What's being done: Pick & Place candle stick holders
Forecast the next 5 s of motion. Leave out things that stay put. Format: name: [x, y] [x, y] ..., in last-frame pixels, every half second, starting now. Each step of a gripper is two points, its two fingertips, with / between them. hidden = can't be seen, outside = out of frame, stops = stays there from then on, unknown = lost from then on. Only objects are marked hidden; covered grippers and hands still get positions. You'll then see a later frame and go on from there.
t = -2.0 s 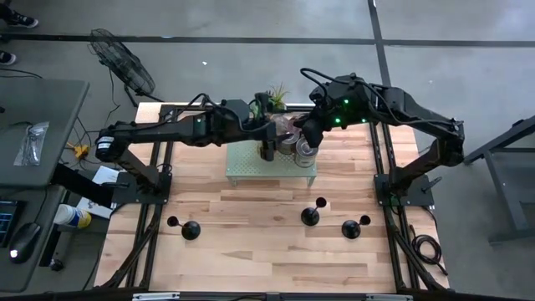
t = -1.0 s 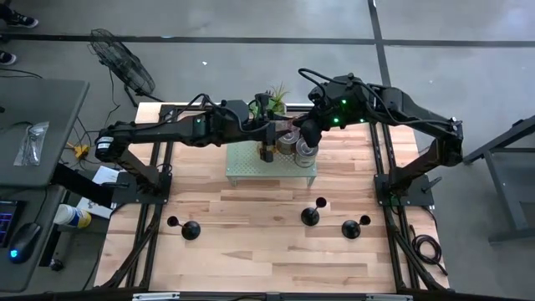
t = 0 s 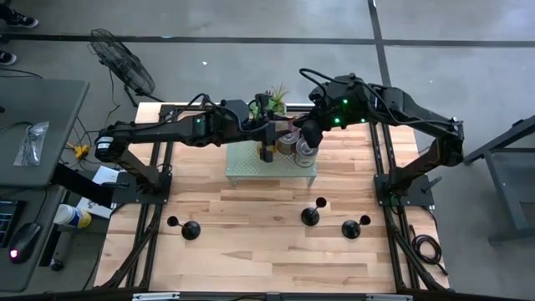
pink glass candle holder: [283, 127] [283, 129] [281, 127] [280, 126] [278, 125] [263, 120] [254, 133] [247, 156] [251, 158] [256, 160] [259, 161]
robot's left gripper: [293, 120]/[293, 129] [296, 116]/[297, 131] [295, 120]/[296, 128] [295, 120]/[296, 129] [288, 112]/[290, 121] [271, 110]/[275, 118] [259, 124]/[264, 131] [247, 145]/[253, 149] [257, 146]/[263, 150] stops
robot's right gripper: [294, 124]/[294, 124] [291, 126]/[291, 125] [292, 125]/[292, 125] [292, 125]/[292, 124] [293, 126]/[296, 121] [318, 112]/[326, 104] [329, 105]/[337, 97] [332, 102]/[341, 94] stops

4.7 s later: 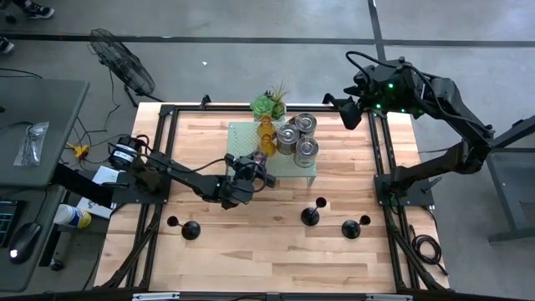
robot's left gripper: [260, 148]/[266, 152] [261, 146]/[267, 149] [263, 147]/[270, 151] [266, 148]/[272, 151] [265, 146]/[275, 151] [266, 144]/[276, 150] [265, 144]/[276, 150] [265, 143]/[276, 149] [265, 143]/[276, 149] stops

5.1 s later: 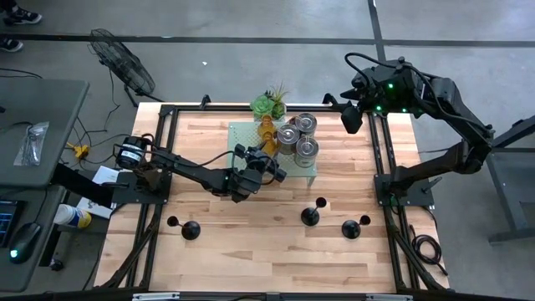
robot's left gripper: [268, 140]/[279, 147] [264, 140]/[276, 147] [263, 137]/[274, 143] [264, 131]/[276, 142] [243, 148]/[248, 154] [233, 169]/[233, 169] [228, 174]/[228, 174] [239, 171]/[239, 171] [248, 167]/[248, 167] [252, 166]/[252, 166] [253, 165]/[253, 165]

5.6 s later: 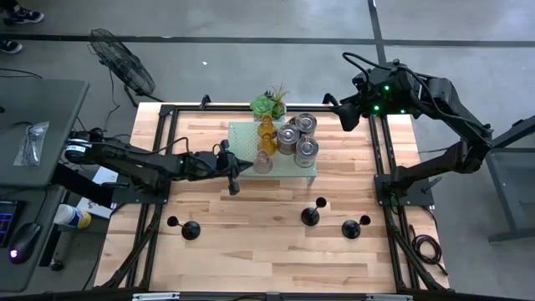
robot's left gripper: [253, 164]/[253, 164] [255, 164]/[255, 164] [256, 166]/[256, 166] [256, 166]/[256, 166] [250, 160]/[250, 160] [229, 150]/[229, 150] [223, 139]/[223, 141] [220, 133]/[225, 149] [212, 135]/[217, 150] stops
robot's right gripper: [330, 109]/[338, 103] [330, 109]/[338, 103] [330, 109]/[338, 103] [330, 109]/[338, 103] [330, 111]/[337, 105] [327, 126]/[332, 117] [321, 161]/[324, 149] [324, 193]/[325, 180] [324, 208]/[323, 194] [322, 213]/[324, 193] [318, 216]/[320, 197]

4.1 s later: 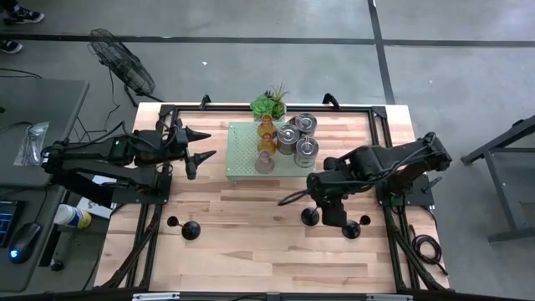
black metal candlestick holder: [313, 212] [313, 212] [313, 212] [313, 212] [313, 212] [315, 215] [318, 218] [308, 215] [297, 209] [277, 195] [260, 181]
robot's left gripper: [211, 135]/[216, 151] [211, 137]/[216, 152] [211, 137]/[216, 152] [211, 137]/[216, 152] [211, 137]/[216, 152] [211, 137]/[216, 152] [211, 137]/[216, 152] [214, 140]/[218, 155] [215, 141]/[218, 157] [230, 145]/[230, 162] [253, 151]/[252, 169]
robot's right gripper: [323, 208]/[323, 194] [322, 215]/[324, 194] [318, 215]/[320, 198] [318, 214]/[318, 200] [318, 212]/[319, 202] [318, 211]/[319, 203] [320, 214]/[322, 207] [319, 209]/[321, 203] [314, 199]/[315, 192] [299, 186]/[298, 178] [290, 178]/[289, 170]

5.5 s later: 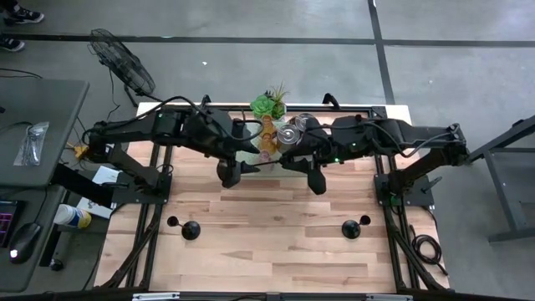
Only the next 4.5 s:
black metal candlestick holder: [253, 166] [253, 166] [254, 167] [255, 168] [255, 168] [255, 164] [247, 143] [243, 132] [241, 124] [239, 117]
robot's left gripper: [259, 153]/[259, 170] [265, 160]/[265, 171] [268, 161]/[268, 166] [268, 164]/[268, 165] [268, 166]/[268, 166] [267, 161]/[267, 161] [253, 137]/[253, 137] [245, 123]/[245, 123] [245, 113]/[245, 113] [240, 106]/[240, 106]
robot's right gripper: [284, 165]/[284, 157] [283, 166]/[283, 158] [285, 167]/[284, 159] [284, 167]/[284, 159] [284, 168]/[284, 158] [286, 172]/[285, 154] [308, 159]/[306, 140] [319, 150]/[319, 131] stops

